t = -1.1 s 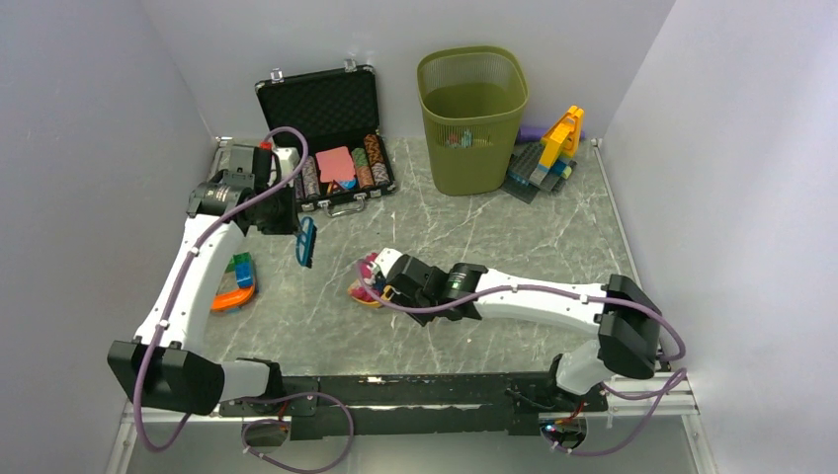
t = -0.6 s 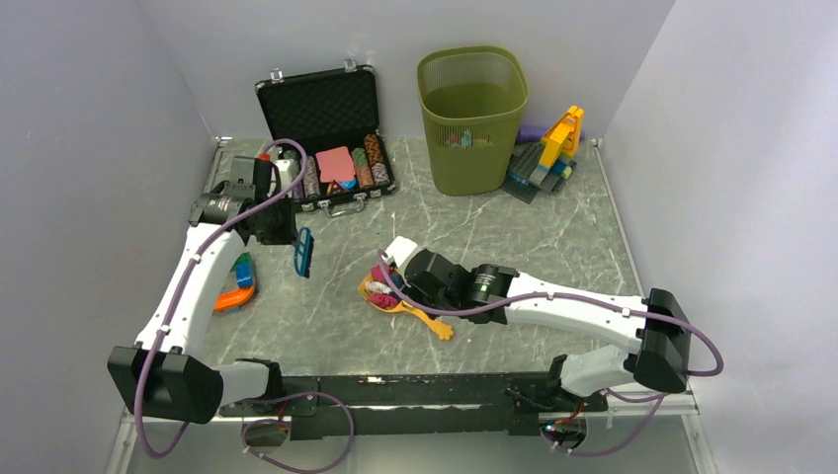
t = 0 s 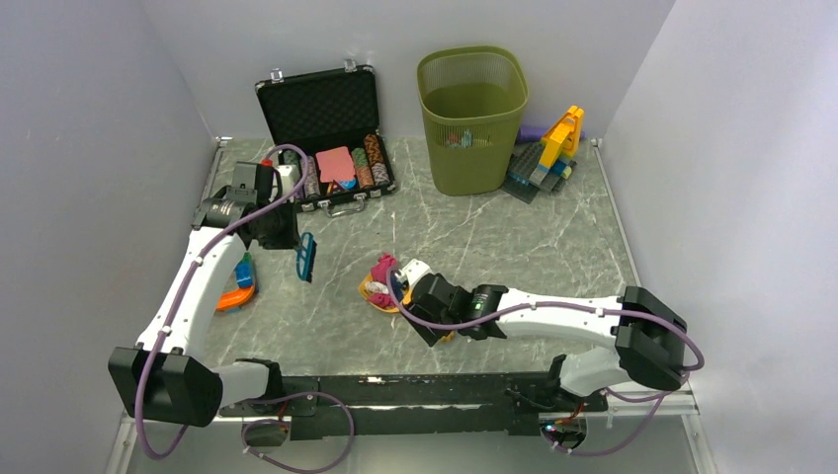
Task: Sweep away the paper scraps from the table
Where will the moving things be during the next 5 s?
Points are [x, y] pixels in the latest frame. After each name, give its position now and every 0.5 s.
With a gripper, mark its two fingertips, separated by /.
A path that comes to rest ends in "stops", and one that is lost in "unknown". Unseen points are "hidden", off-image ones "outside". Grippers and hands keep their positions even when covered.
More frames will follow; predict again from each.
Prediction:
orange slotted scoop: [403, 305] [403, 305] [403, 306] [401, 300] [396, 262] [392, 188] [399, 120] [444, 96] [460, 87] [454, 102] [423, 186]
blue hand brush: [304, 255] [305, 256] [306, 257] [306, 257] [306, 258] [306, 263] [309, 267] [310, 270] [311, 271] [316, 269] [333, 266]
pink, white and blue paper scraps: [385, 283] [385, 282] [385, 281] [385, 274] [382, 234] [380, 155] [392, 86] [454, 79] hidden hidden hidden
robot's left gripper: [299, 245]/[301, 244] [301, 245]/[303, 245] [301, 246]/[303, 246] [301, 246]/[303, 246] [301, 246]/[303, 246] [301, 253]/[303, 253] [302, 258]/[304, 258] [303, 262]/[305, 262] [304, 262]/[305, 262] [308, 260]/[309, 260] [324, 256]/[326, 256]
robot's right gripper: [422, 330]/[441, 310] [420, 322]/[436, 307] [422, 324]/[430, 317] [423, 323]/[428, 318] [412, 291]/[418, 285] [409, 212]/[416, 208] [411, 146]/[418, 144] [445, 126]/[448, 130] [466, 112]/[464, 117] [463, 121]/[462, 126] [433, 221]/[438, 220]

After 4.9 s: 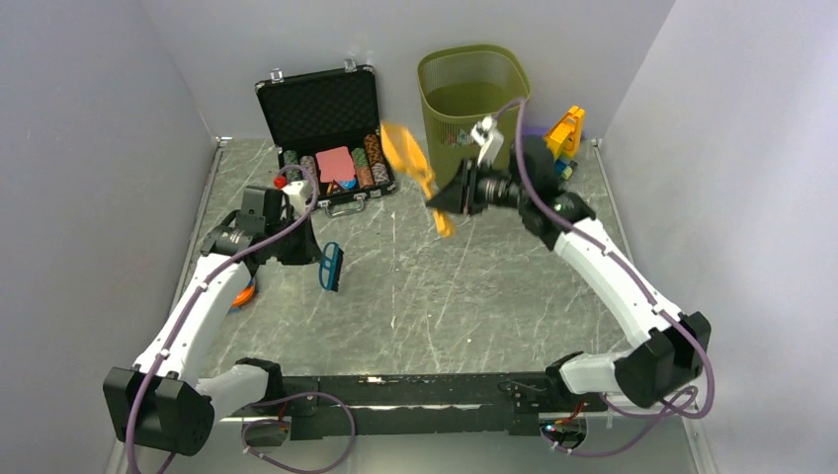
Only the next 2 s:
orange slotted scoop: [415, 177] [480, 257] [484, 266] stops
blue hand brush: [329, 264] [364, 280] [389, 272] [404, 260] [389, 259]
robot's left gripper: [321, 256]/[322, 256] [358, 269]/[360, 269] [383, 261]/[385, 261] [377, 230]/[409, 231] [329, 249]/[364, 252]
robot's right gripper: [429, 203]/[433, 202] [481, 277]/[490, 278] [483, 265]/[517, 270] [490, 262]/[524, 267] [499, 252]/[533, 257]

